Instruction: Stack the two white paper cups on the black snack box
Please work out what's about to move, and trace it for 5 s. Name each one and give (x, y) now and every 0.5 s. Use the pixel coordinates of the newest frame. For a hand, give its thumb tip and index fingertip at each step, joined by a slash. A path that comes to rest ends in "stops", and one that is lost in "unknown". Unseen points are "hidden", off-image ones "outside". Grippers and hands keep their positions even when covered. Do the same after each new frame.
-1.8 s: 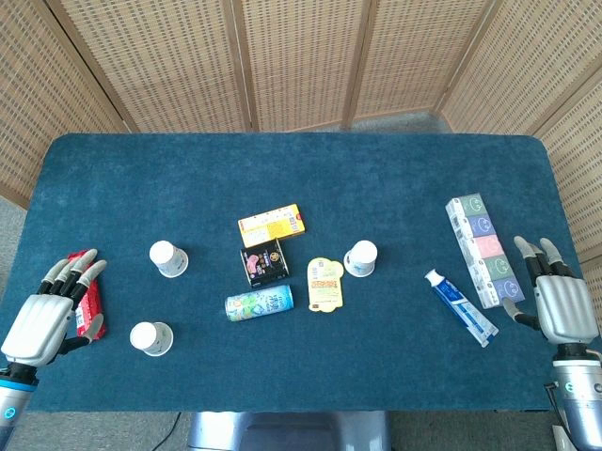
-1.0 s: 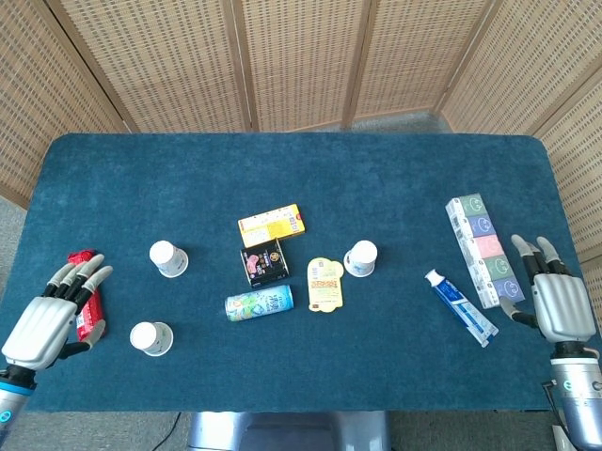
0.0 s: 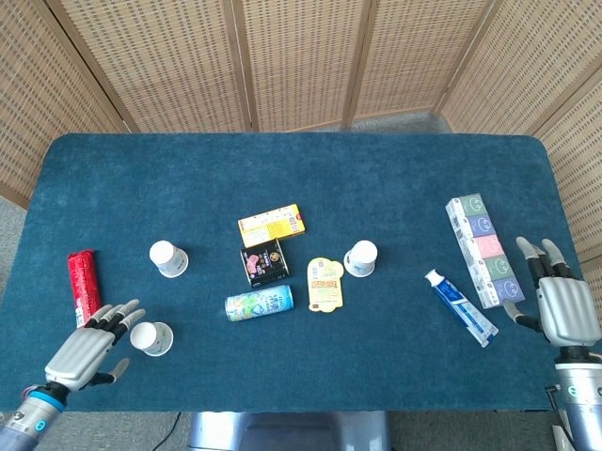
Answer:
white paper cup: (151, 338) (151, 338) (153, 336) (152, 332) (154, 333) (152, 331) (136, 300) (131, 274) (137, 256) (150, 249) (159, 253)
left robot hand: (127, 360)/(144, 311) (147, 357)/(164, 311) (152, 349)/(167, 316) (149, 339)/(163, 309) (152, 344)/(167, 314) (152, 341)/(164, 320) (136, 312)/(146, 293) (132, 284)/(141, 264) (138, 265)/(147, 244) (150, 258)/(158, 238) (151, 265)/(162, 234)
right robot hand: (506, 302)/(518, 239) (514, 303)/(529, 241) stops

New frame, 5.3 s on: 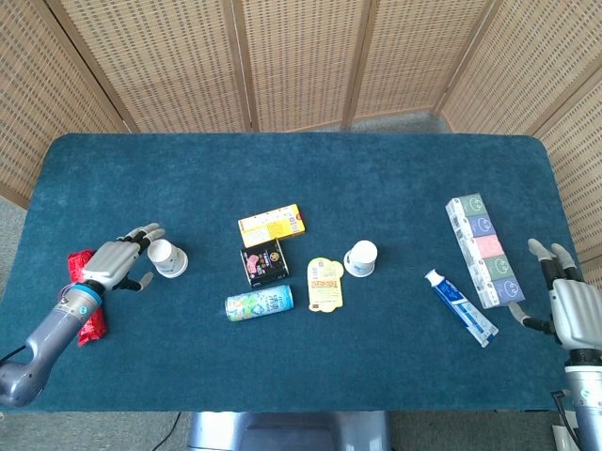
white paper cup: (167, 257) (167, 257) (167, 260) (170, 264) (181, 260) (206, 260) (228, 259) (247, 259) (265, 261) (264, 259) (262, 256)
white paper cup: (169, 259) (169, 259) (170, 262) (172, 265) (183, 261) (209, 261) (230, 260) (249, 260) (266, 262) (265, 260) (263, 257)
left robot hand: (150, 274)/(164, 231) (157, 277)/(169, 234) (167, 274)/(179, 239) (173, 274)/(182, 253) (182, 271)/(192, 250) (205, 271)/(217, 249) (227, 271)/(240, 249) (246, 270)/(260, 248) (264, 271)/(278, 250) (263, 270)/(282, 237) (254, 265)/(276, 223)
right robot hand: (511, 303)/(530, 241) (512, 304)/(532, 241) (516, 305)/(537, 242) (518, 303)/(539, 241) (511, 303)/(530, 240) (498, 302)/(513, 239) (496, 302)/(511, 239) (500, 304)/(517, 241) (509, 306)/(527, 242) (510, 305)/(530, 241) (509, 301)/(527, 237)

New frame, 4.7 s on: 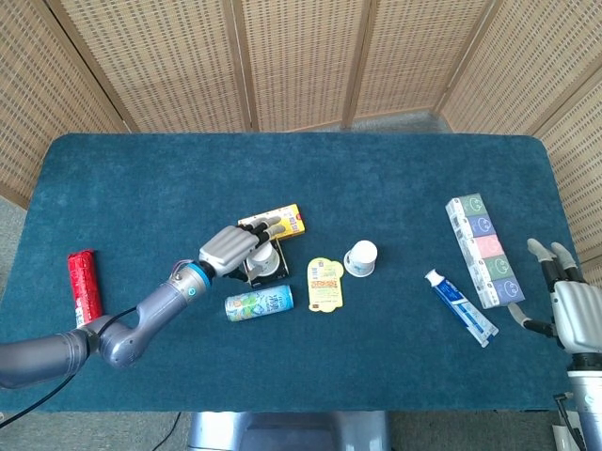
white paper cup: (360, 258) (360, 258) (360, 258) (360, 258) (360, 258) (360, 258) (360, 258) (360, 258) (361, 258) (361, 255) (345, 249)
left robot hand: (261, 270)/(283, 228) (249, 261)/(271, 219) (210, 264)/(230, 217) (155, 280)/(169, 229) (115, 286)/(124, 231) (107, 286)/(114, 231) (105, 286)/(112, 231) (103, 287)/(108, 232) (102, 287)/(108, 232) (105, 285)/(110, 230) (108, 285)/(114, 231)
right robot hand: (510, 304)/(530, 241) (508, 299)/(525, 235) (488, 289)/(497, 225) (456, 283)/(453, 222) (407, 280)/(396, 222) (383, 276)/(367, 221) (369, 274)/(350, 220) (368, 272)/(350, 223) (369, 269)/(356, 232) (370, 267)/(359, 234) (354, 262)/(342, 227)

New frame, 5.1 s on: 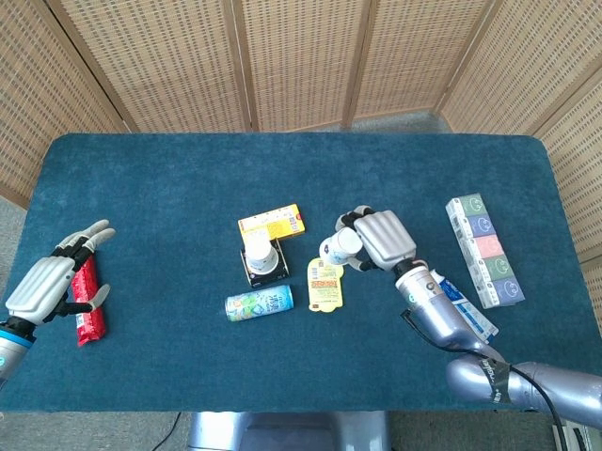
white paper cup: (340, 247) (316, 245) (300, 244) (287, 242) (279, 241) (273, 243) (269, 243) (265, 245) (262, 244) (259, 250) (258, 252)
right robot hand: (350, 260)/(338, 225) (326, 258)/(313, 222) (312, 256)/(296, 220) (298, 255)/(281, 218) (289, 253)/(272, 217) (283, 256)/(266, 219) (279, 256)/(262, 219) (277, 257)/(258, 221) (278, 257)/(253, 219) (278, 257)/(250, 215) (295, 247)/(271, 194)

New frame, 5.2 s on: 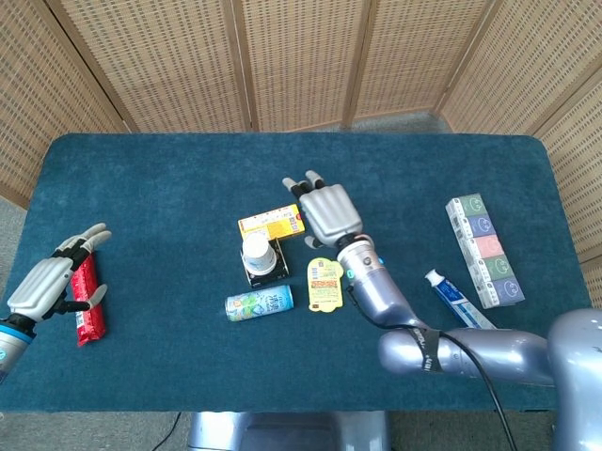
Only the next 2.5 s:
left robot hand: (105, 286)/(110, 233) (105, 290)/(110, 238) (97, 296)/(99, 242) (82, 303)/(80, 248) (66, 311)/(60, 255) (62, 317)/(57, 260)
right robot hand: (307, 240)/(285, 180) (360, 228)/(347, 168) (425, 237)/(422, 176) (472, 256)/(478, 195) (504, 275)/(518, 215) (506, 285)/(521, 226)

